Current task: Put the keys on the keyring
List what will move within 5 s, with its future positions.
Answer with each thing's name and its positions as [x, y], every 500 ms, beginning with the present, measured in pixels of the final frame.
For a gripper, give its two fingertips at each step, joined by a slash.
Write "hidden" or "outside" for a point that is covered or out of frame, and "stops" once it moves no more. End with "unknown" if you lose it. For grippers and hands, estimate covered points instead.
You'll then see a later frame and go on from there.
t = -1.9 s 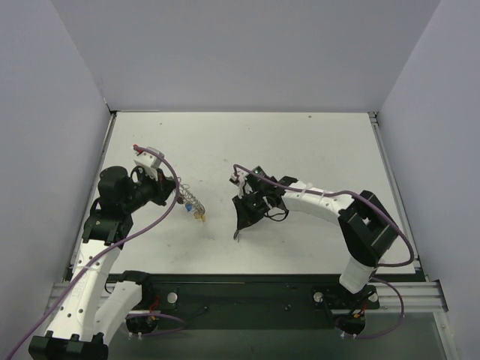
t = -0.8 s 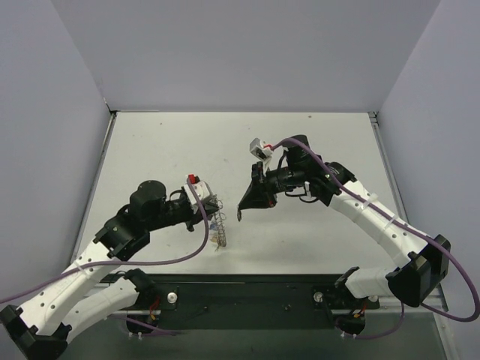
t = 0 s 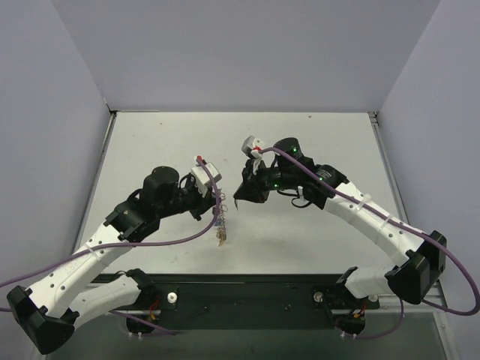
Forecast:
small dark-headed key: [236, 204] [230, 204] [228, 204] [226, 205] stops
robot's right gripper: [234, 197]/[235, 194] [226, 198]/[227, 195] stops

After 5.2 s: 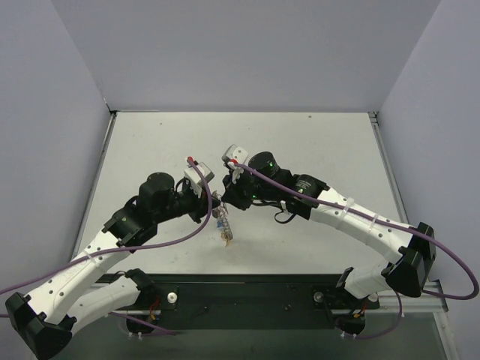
metal keyring disc with tagged keys: [223, 219] [224, 218] [224, 219] [225, 222] [225, 225] [225, 228] [224, 232] [223, 235] [221, 238] stops
small dark-headed key: [224, 206] [225, 205] [226, 205] [226, 207] [226, 210] [225, 214] [224, 217] [223, 219] [222, 221] stops
robot's left gripper: [220, 202]/[220, 202] [220, 201]/[220, 201] [221, 202]/[221, 202] [220, 203]/[220, 203] [220, 204]/[220, 204] [220, 208]/[220, 208] [220, 216]/[220, 216] [218, 217]/[218, 217] stops
robot's right gripper: [223, 198]/[225, 196] [224, 197]/[226, 194] [226, 196]/[228, 194] [226, 197]/[227, 194] [225, 198]/[227, 195] [225, 205]/[226, 202] [225, 214]/[227, 212] [223, 215]/[224, 213] [221, 216]/[222, 214] [220, 218]/[222, 216] [221, 220]/[222, 219]

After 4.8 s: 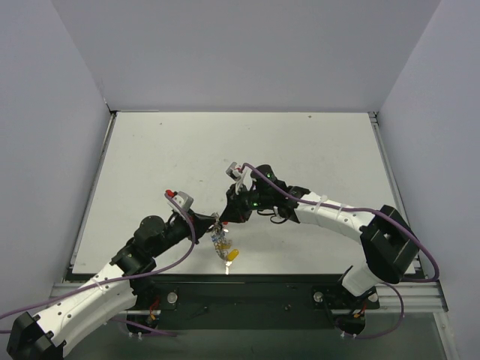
metal keyring disc with tagged keys: [220, 238] [220, 238] [218, 239] [217, 239] [218, 239] [219, 236] [227, 228] [251, 242] stops
small dark-headed key: [222, 223] [223, 226] [223, 228] [227, 236] [231, 236] [245, 223] [263, 216] [265, 216] [277, 213] [285, 217] [287, 218]
robot's left gripper: [215, 218]/[215, 218] [215, 219]/[215, 219] [215, 219]/[215, 219] [216, 219]/[216, 219] [217, 218]/[217, 218] [218, 216]/[218, 216] [228, 198]/[228, 198] [224, 198]/[224, 198] [231, 210]/[242, 216] [237, 218]/[248, 224] [239, 219]/[246, 223]
robot's right gripper: [220, 220]/[222, 218] [221, 221]/[223, 219] [222, 223]/[223, 222] [224, 230]/[225, 229] [226, 234]/[227, 233] [244, 219]/[246, 218] [264, 210]/[266, 209] [265, 211]/[267, 211] [278, 208]/[281, 208] [281, 208]/[299, 209] [281, 207]/[299, 208]

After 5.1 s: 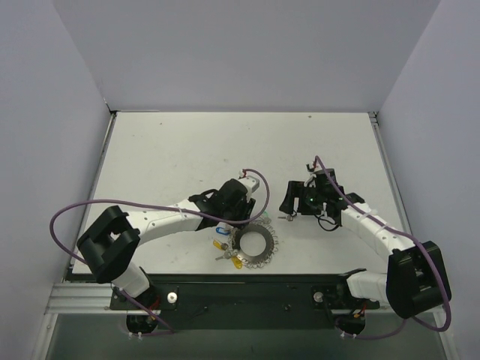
robot's left gripper: [239, 217]/[248, 222] [236, 214]/[249, 220] [222, 213]/[233, 216] [219, 220]/[230, 222] [214, 219]/[225, 219] [211, 222]/[222, 222] [209, 223]/[221, 223] [209, 223]/[220, 223] [216, 217]/[225, 218] [218, 210]/[228, 213] [218, 212]/[227, 215]
robot's right gripper: [280, 208]/[298, 209] [268, 228]/[284, 225] [261, 236]/[278, 230] [247, 243]/[261, 233] [243, 249]/[252, 241] [245, 261]/[252, 256] [247, 266]/[252, 263] [248, 265]/[250, 264] [247, 248]/[249, 246] [246, 256]/[253, 250] [245, 268]/[253, 266]

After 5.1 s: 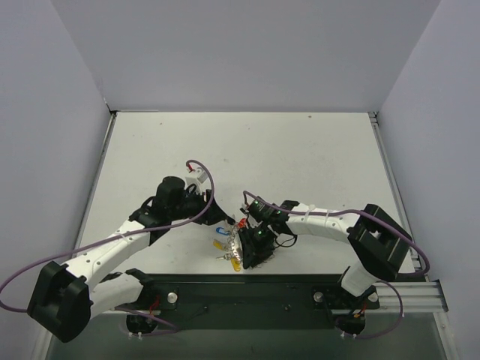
metal keyring disc with tagged keys: [253, 245] [253, 245] [253, 245] [253, 245] [253, 245] [249, 246] [248, 236] [250, 232] stops
robot's left gripper: [218, 213]/[227, 216] [217, 213]/[226, 216] [217, 214]/[226, 217] [217, 214]/[226, 217] [217, 214]/[226, 217] [217, 214]/[226, 217] [217, 214]/[225, 217] [223, 213]/[230, 218] [230, 221]/[238, 227] [198, 210]/[212, 211] [198, 216]/[211, 215]
robot's right gripper: [244, 267]/[251, 265] [245, 265]/[252, 265] [246, 264]/[254, 264] [248, 264]/[256, 264] [246, 264]/[255, 264] [244, 266]/[248, 266] [246, 254]/[248, 254] [245, 234]/[247, 232] [249, 240]/[255, 236] [238, 255]/[247, 247] [234, 254]/[244, 245]

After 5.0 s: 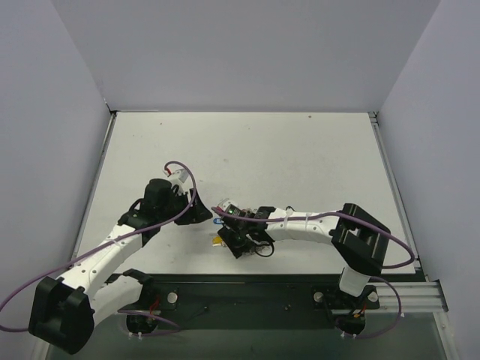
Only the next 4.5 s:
metal keyring disc with tagged keys: [250, 232] [248, 230] [247, 227] [244, 230] [241, 237] [241, 237] [244, 237] [253, 238] [260, 239] [261, 238]
robot's left gripper: [198, 216]/[211, 215] [198, 216]/[211, 215] [204, 209]/[215, 211] [218, 204]/[225, 211] [237, 220]/[242, 230] [238, 218]/[242, 226] [245, 223]/[247, 229] [251, 232]/[251, 238] [253, 234]/[253, 234] [249, 232]/[249, 232]
robot's right gripper: [234, 254]/[245, 245] [239, 249]/[241, 247] [245, 227]/[247, 225] [243, 233]/[245, 230] [243, 232]/[244, 229] [244, 232]/[245, 230] [248, 234]/[249, 231] [250, 229]/[251, 226] [250, 230]/[251, 227] [252, 221]/[260, 204]

